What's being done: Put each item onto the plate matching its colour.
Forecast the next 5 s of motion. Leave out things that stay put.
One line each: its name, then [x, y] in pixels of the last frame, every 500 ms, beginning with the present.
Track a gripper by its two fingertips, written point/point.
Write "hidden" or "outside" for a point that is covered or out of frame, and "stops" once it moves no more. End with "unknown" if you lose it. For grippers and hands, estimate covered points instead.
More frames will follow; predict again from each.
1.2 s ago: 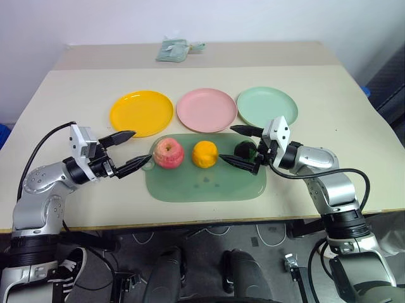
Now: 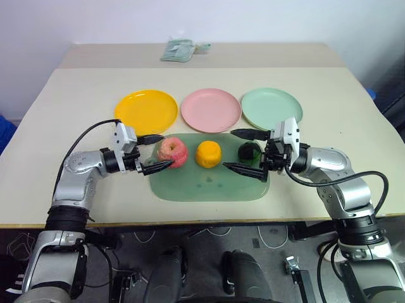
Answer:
pink-red apple: [173, 153] [170, 118] [190, 96] [202, 105] [197, 112] [196, 107] [196, 107] [196, 107] [194, 107] stops
yellow-orange fruit: [209, 154] [209, 154] [208, 154] [207, 155] [208, 154] [210, 153] [190, 132] [150, 105] [134, 113] stops
left gripper: [165, 137]/[175, 162] [158, 108]/[173, 129] [179, 89]/[196, 103] [194, 91]/[209, 108] [198, 110]/[209, 135] [209, 140]/[217, 163] [187, 123]/[199, 139] [142, 97]/[162, 103] [136, 111]/[153, 122] [154, 132]/[164, 157] [158, 138]/[168, 163]
right gripper: [230, 132]/[222, 163] [234, 122]/[222, 152] [242, 112]/[226, 138] [242, 116]/[227, 144] [238, 127]/[227, 157] [237, 131]/[226, 160] [239, 122]/[226, 150] [238, 109]/[221, 135] [235, 119]/[219, 142] [242, 132]/[228, 153] [247, 138]/[233, 157]

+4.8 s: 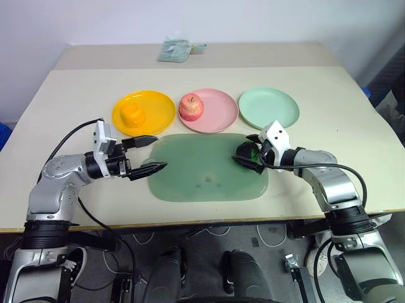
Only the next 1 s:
dark green fruit: [247, 153] [247, 153] [256, 116]
left gripper: [158, 138]/[168, 163] [158, 137]/[168, 162] [152, 115]/[168, 137]
right gripper: [246, 136]/[232, 157] [249, 141]/[235, 157] [256, 105]/[244, 119]

